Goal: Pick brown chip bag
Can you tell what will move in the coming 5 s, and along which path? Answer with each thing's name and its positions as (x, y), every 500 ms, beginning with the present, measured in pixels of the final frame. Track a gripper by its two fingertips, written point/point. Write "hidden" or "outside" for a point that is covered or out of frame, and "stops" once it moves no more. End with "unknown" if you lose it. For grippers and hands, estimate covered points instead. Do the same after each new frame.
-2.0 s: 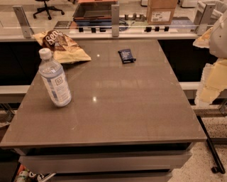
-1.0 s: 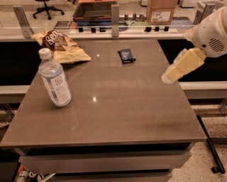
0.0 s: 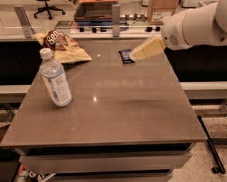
robot gripper with yellow fingers: (132, 58)/(131, 55) (117, 49)/(116, 46) (106, 44)/(105, 42) (99, 46)/(97, 42) (96, 46)/(95, 42) (84, 51)/(83, 48) (73, 55)/(73, 50) (63, 57)/(64, 52) (53, 61)/(55, 54) (52, 62)/(54, 55) (50, 63)/(53, 56)

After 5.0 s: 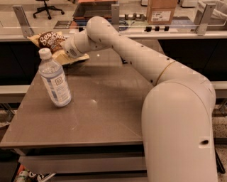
brown chip bag: (58, 48) (54, 48) (53, 48) (53, 48) (53, 48) (53, 48) (52, 48) (50, 42) (49, 35) (49, 25) (51, 15)
robot gripper with yellow fingers: (50, 63)/(53, 56) (49, 62)/(52, 56) (49, 62)/(51, 57) (49, 62)/(51, 57) (49, 62)/(51, 57) (49, 62)/(51, 57) (48, 58)/(50, 54) (46, 49)/(48, 45) (46, 40)/(48, 36) (49, 30)/(51, 26) (51, 19)/(53, 16)

